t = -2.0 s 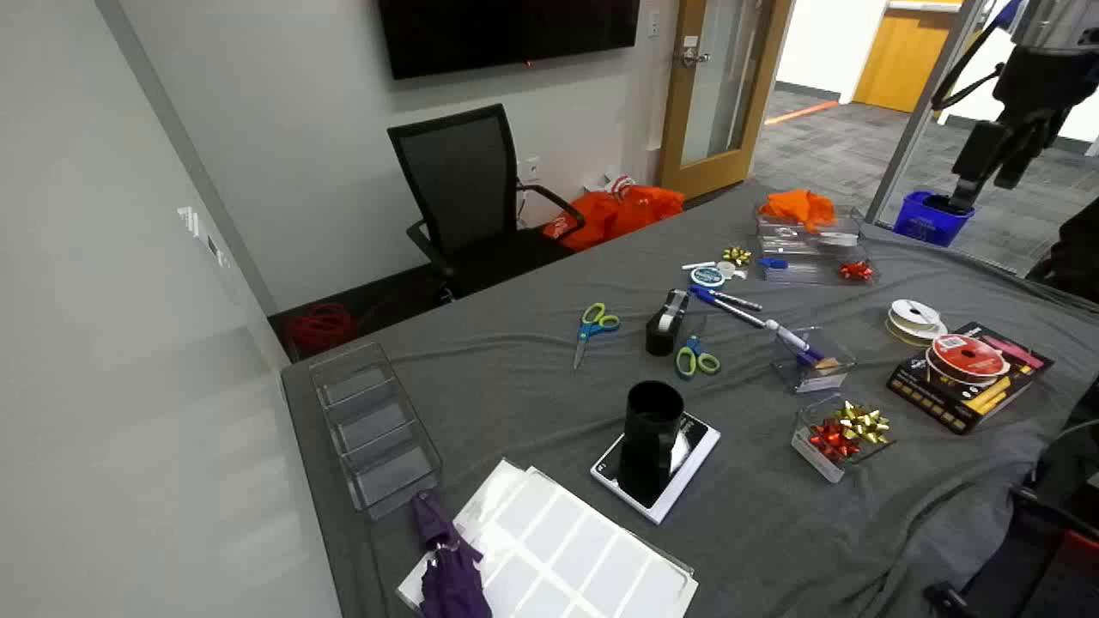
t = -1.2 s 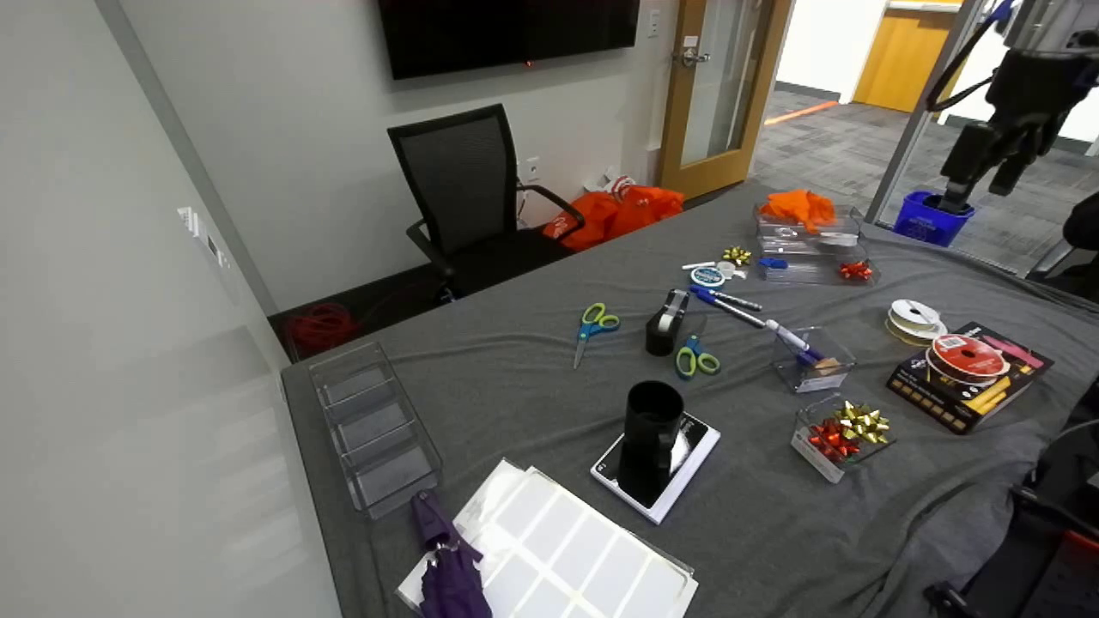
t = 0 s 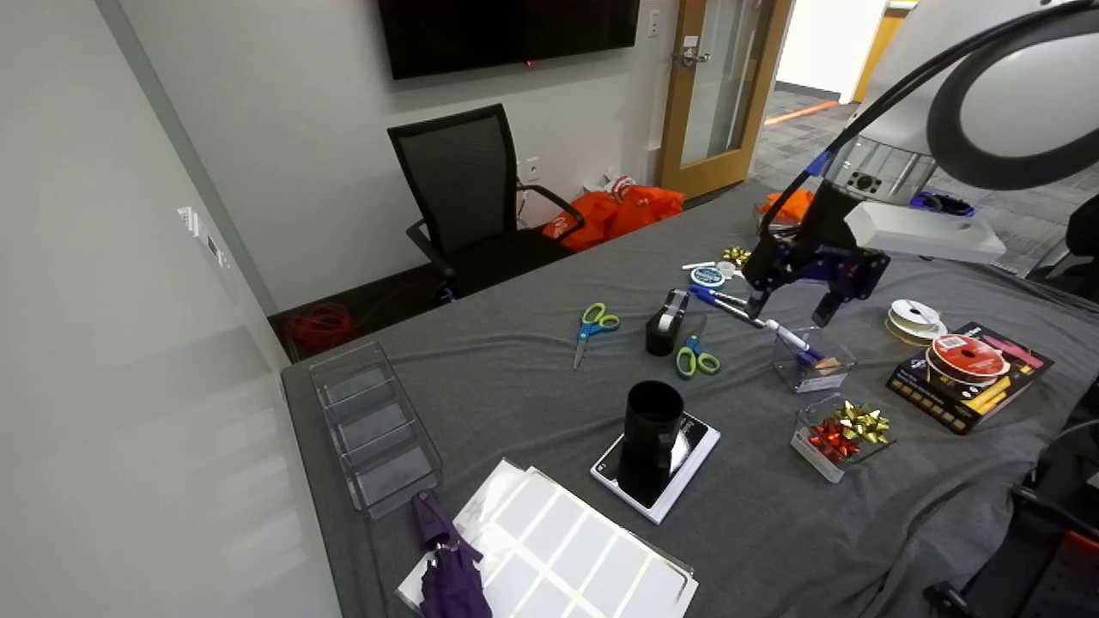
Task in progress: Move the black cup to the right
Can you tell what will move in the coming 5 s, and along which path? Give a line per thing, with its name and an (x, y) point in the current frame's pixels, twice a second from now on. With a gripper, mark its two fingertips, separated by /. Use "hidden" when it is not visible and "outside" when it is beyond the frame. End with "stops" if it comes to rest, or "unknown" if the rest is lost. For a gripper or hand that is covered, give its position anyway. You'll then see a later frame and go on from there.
black cup: (649, 434) (649, 434) (649, 434) (649, 434) (649, 434) (649, 434) (649, 434) (648, 433) (645, 430) (648, 422) (663, 398)
gripper: (814, 318)/(754, 312) (791, 327)/(727, 325) (742, 391)/(674, 390) (711, 412)/(648, 414) (699, 434)/(640, 445) (697, 440)/(641, 454) (692, 445)/(638, 460) (677, 453)/(643, 462) (659, 454)/(648, 457) (656, 445)/(644, 446) (673, 429)/(662, 430)

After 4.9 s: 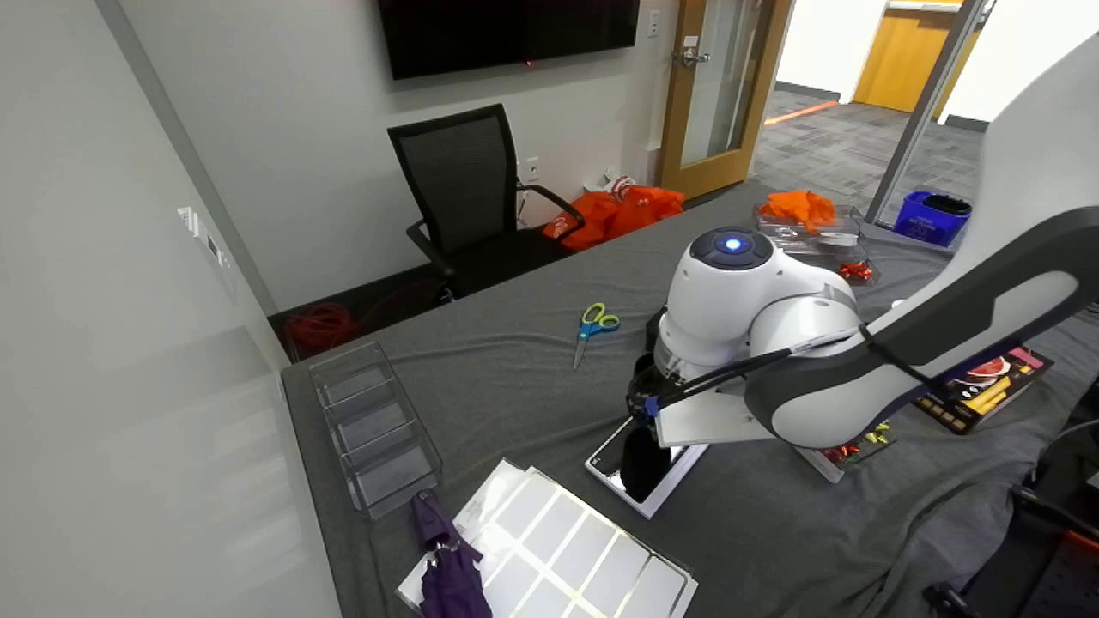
black cup: (656, 409) (682, 370) (709, 331) (734, 295) (745, 287) (768, 273) (805, 260) (833, 262) (835, 278) (837, 294) (838, 305)
gripper: (666, 433)/(655, 434) (685, 405)/(674, 405) (699, 357)/(688, 356) (737, 325)/(726, 324) (754, 313)/(743, 313) (770, 310)/(759, 309) (825, 284)/(816, 284) (852, 295)/(843, 296) (851, 319)/(843, 321) (858, 329)/(850, 331) (855, 333)/(848, 335)

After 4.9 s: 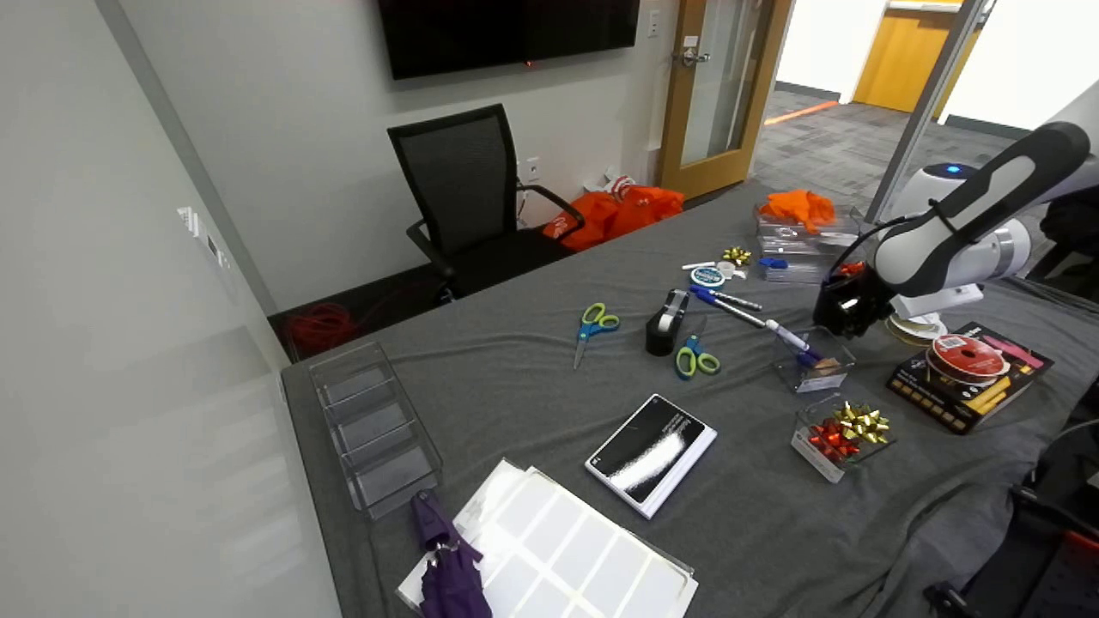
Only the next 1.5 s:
gripper: (856, 332)/(849, 334) (856, 328)/(843, 331) (868, 318)/(841, 327) (884, 311)/(849, 326)

